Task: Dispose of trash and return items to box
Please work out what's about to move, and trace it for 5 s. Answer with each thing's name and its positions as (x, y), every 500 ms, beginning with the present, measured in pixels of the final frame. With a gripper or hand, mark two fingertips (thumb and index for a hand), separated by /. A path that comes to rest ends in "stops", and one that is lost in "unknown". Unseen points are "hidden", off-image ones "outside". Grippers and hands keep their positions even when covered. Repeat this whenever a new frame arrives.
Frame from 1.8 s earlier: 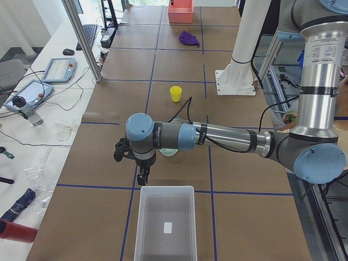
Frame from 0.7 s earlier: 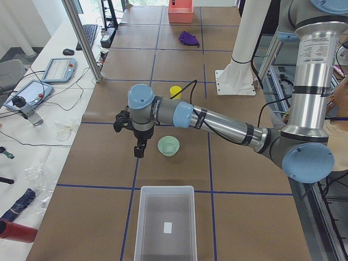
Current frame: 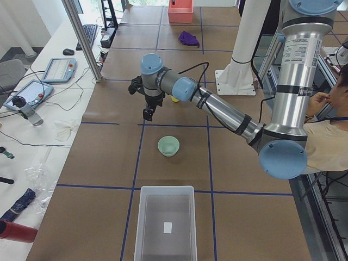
yellow cup: (176, 94) (176, 94) (176, 94) (176, 94) (176, 94) (176, 94) (176, 94) (171, 92) (165, 89) (158, 87) (151, 127)
human hand on the right: (328, 101)/(330, 96) (326, 100)/(328, 95) (323, 99)/(325, 93) (318, 96)/(320, 90) (315, 94)/(316, 88) outside outside outside outside outside outside
robot's left gripper: (150, 121)/(159, 108) (148, 109)/(157, 98) (161, 97)/(167, 86) (169, 94)/(172, 83) (169, 99)/(172, 89) (172, 101)/(175, 91) (175, 103)/(177, 93) (177, 102)/(178, 98) (176, 95)/(176, 95) (156, 94)/(156, 93) (146, 131)/(146, 130)

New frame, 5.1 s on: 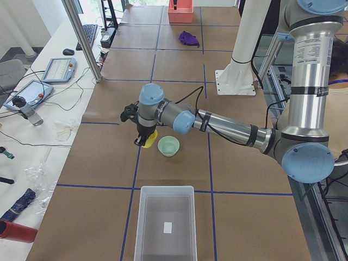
yellow cup: (149, 138) hidden hidden hidden hidden hidden hidden (178, 206) stops
robot's left gripper: (143, 145)/(143, 144) (146, 197)/(147, 197) (166, 217)/(167, 217) (173, 218)/(173, 217) (174, 214)/(175, 214) (172, 216)/(175, 209) (158, 212)/(170, 195) (148, 196)/(161, 179) (142, 181)/(153, 164) (141, 180)/(151, 162) (141, 179)/(151, 161)
robot's right gripper: (176, 12)/(176, 10) (176, 13)/(176, 10) (177, 14)/(176, 11) (177, 15)/(177, 12) (177, 15)/(177, 12) (177, 15)/(177, 12) (177, 15)/(177, 12) (178, 19)/(177, 16) (182, 31)/(182, 25) (184, 38)/(184, 32) (185, 40)/(184, 36)

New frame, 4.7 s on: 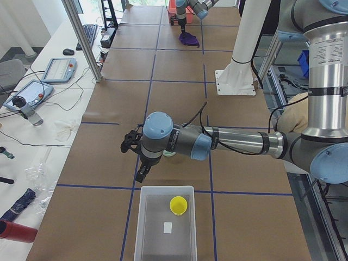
purple cloth: (189, 39) (185, 35) (182, 31) (178, 15) (177, 7) (179, 9) stops
robot's left gripper: (141, 179)/(151, 162) (141, 178)/(151, 161) (141, 177)/(151, 159) (143, 175)/(153, 157) (143, 174)/(153, 157) (146, 167)/(154, 149) (153, 162)/(158, 146) (163, 159)/(165, 144) (168, 163)/(170, 149) (169, 165)/(171, 154) (169, 162)/(170, 155)
robot's right gripper: (185, 39)/(184, 33) (185, 39)/(184, 37) (183, 32)/(183, 32) (178, 6)/(178, 6) outside outside outside (178, 1)/outside (180, 3)/outside stops

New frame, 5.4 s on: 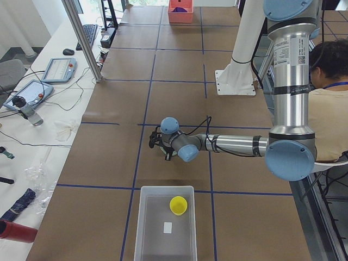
pale green bowl: (170, 146) hidden hidden hidden (169, 223) (167, 226) (165, 229) hidden (166, 241) stops
robot's left gripper: (170, 157)/(170, 156) (170, 142)/(171, 142) (162, 143)/(162, 143) (158, 191)/(158, 191) (167, 234)/(167, 233) (164, 250)/(164, 249) (164, 249)/(164, 248) (165, 253)/(166, 237) (146, 217)/(149, 195) (146, 153)/(151, 136) (155, 168)/(162, 151)

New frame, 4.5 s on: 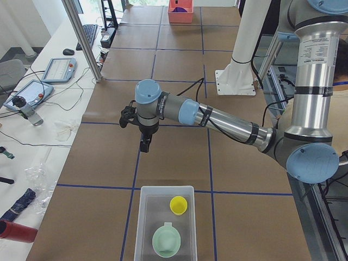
robot's left gripper: (146, 151)/(152, 135) (156, 169)/(163, 152) (158, 172)/(165, 155) (162, 173)/(168, 155) (158, 176)/(165, 158) (158, 179)/(164, 160) (160, 182)/(166, 163) (159, 181)/(165, 162) (158, 180)/(164, 162) stops
robot's right gripper: (177, 6)/(176, 1) (178, 6)/(177, 1) (178, 6)/(178, 1) (179, 5)/(178, 1) (179, 6)/(179, 2) (179, 7)/(179, 3) (181, 7)/(181, 2) (181, 6)/(181, 1) stops

